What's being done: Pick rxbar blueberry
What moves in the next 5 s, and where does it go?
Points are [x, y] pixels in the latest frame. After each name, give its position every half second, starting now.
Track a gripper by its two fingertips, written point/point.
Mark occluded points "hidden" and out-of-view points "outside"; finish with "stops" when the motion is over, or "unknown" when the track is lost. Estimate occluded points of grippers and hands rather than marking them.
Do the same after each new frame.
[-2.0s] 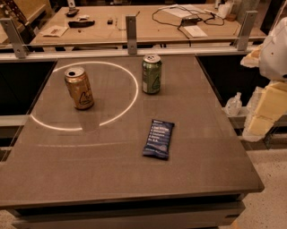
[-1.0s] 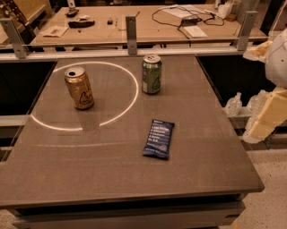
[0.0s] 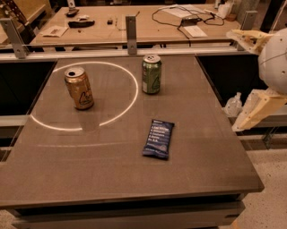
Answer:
robot gripper: [227, 34]/[235, 129] [207, 41]/[237, 130] [191, 49]/[240, 130] [188, 48]/[243, 128] [184, 47]/[242, 125] [162, 48]/[226, 116] [139, 59]/[209, 114] [125, 77]/[203, 115] [119, 90]/[198, 111] [117, 87]/[194, 110] [115, 88]/[188, 110]

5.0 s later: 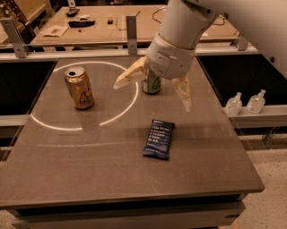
robot gripper: [115, 88]/[188, 110] [116, 99]/[185, 118] [120, 110]/[187, 127] [120, 117]/[187, 132] [121, 123]/[188, 137] [125, 130]/[191, 142] [135, 136]/[196, 148] stops

